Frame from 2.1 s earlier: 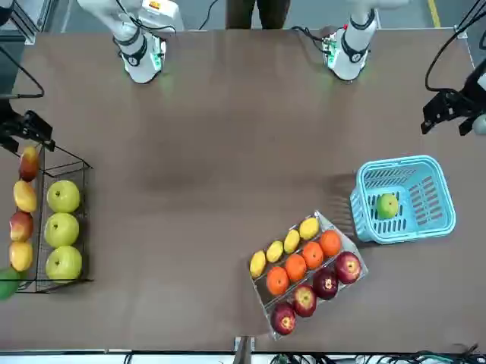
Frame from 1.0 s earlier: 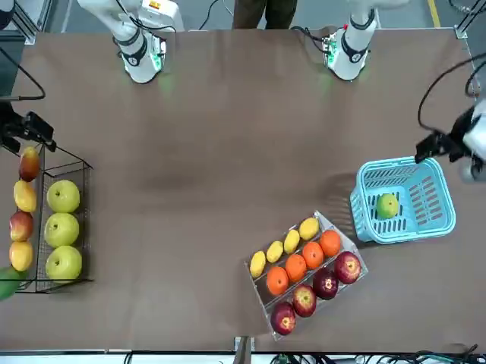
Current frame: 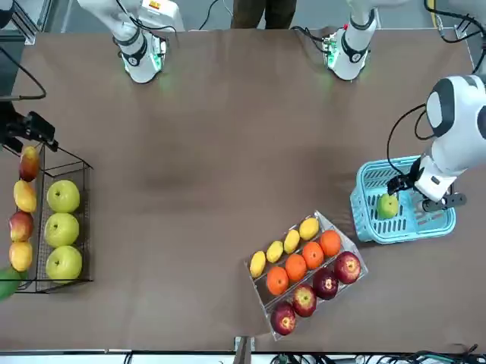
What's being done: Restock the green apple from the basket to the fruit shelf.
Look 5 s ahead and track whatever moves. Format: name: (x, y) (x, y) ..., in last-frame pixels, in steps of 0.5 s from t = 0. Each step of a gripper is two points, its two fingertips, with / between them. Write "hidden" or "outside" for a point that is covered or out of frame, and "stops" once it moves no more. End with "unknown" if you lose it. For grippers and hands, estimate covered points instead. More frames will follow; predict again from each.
green apple: (387, 206) (387, 206) (387, 206) (387, 207) (387, 207) (387, 207) (387, 207) (390, 208) (392, 209) (407, 193) (393, 184)
left gripper: (57, 151)/(21, 152) (62, 152)/(27, 153) (77, 165)/(43, 168) (105, 188)/(74, 191) (124, 178)/(99, 202) (125, 179)/(108, 213) (137, 193)/(125, 231) (147, 189)/(137, 228) (158, 184)/(150, 225) (166, 173)/(166, 212) (177, 163)/(178, 202)
right gripper: (390, 194)/(417, 191) (389, 194)/(415, 192) (377, 197)/(401, 196) (376, 201)/(399, 198) (384, 203)/(395, 197) (383, 205)/(394, 198) (381, 206)/(393, 199) (382, 208)/(393, 201) (382, 210)/(393, 202) (395, 192)/(406, 188) (384, 184)/(393, 182)

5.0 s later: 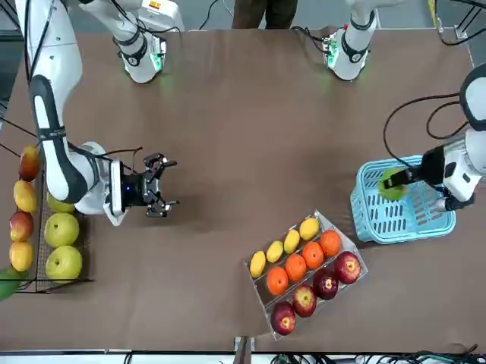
green apple: (393, 184) (345, 186) (289, 184) (245, 174) (226, 166) (216, 163) (206, 159) (176, 175) (146, 191) (115, 206) (88, 215)
left gripper: (177, 163)/(178, 202) (175, 165)/(177, 206) (185, 159)/(185, 201) (199, 152)/(199, 191) (205, 148)/(206, 185) (207, 145)/(209, 181) (209, 143)/(212, 177) (181, 157)/(182, 193) (154, 172)/(152, 210) (126, 187)/(121, 226) (103, 199)/(89, 235)
right gripper: (384, 184)/(393, 182) (338, 186)/(346, 184) (282, 183)/(290, 183) (238, 171)/(246, 172) (218, 163)/(226, 165) (208, 160)/(217, 161) (199, 156)/(207, 158) (248, 164)/(260, 163) (298, 172)/(313, 168) (347, 180)/(366, 174) (382, 176)/(410, 172)

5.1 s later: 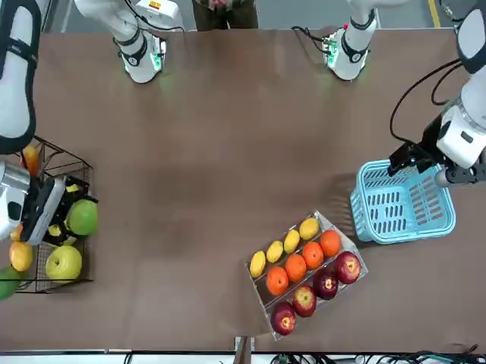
green apple: (82, 217) (39, 200) (5, 186) hidden hidden hidden hidden hidden hidden hidden hidden
left gripper: (98, 201)/(82, 237) (61, 189)/(38, 211) (32, 179)/(2, 190) outside outside outside outside outside outside outside outside
right gripper: (390, 175)/(419, 171) (394, 162)/(426, 161) (399, 149)/(433, 151) (403, 141)/(438, 142) (405, 140)/(440, 140) (406, 140)/(441, 140) (407, 140)/(442, 140) (408, 140)/(443, 140) (409, 140)/(444, 140) stops

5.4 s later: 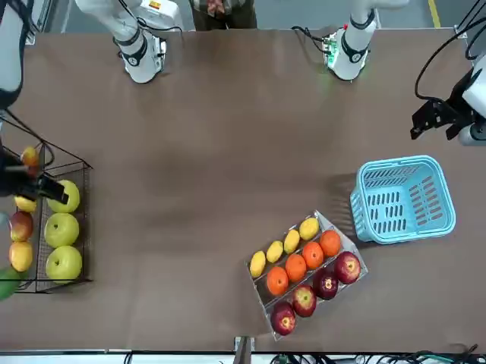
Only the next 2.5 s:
left gripper: (67, 202)/(35, 200) (55, 160)/(22, 157) (54, 147)/(20, 144) (58, 154)/(25, 153) (62, 162)/(30, 161) (65, 151)/(33, 149)

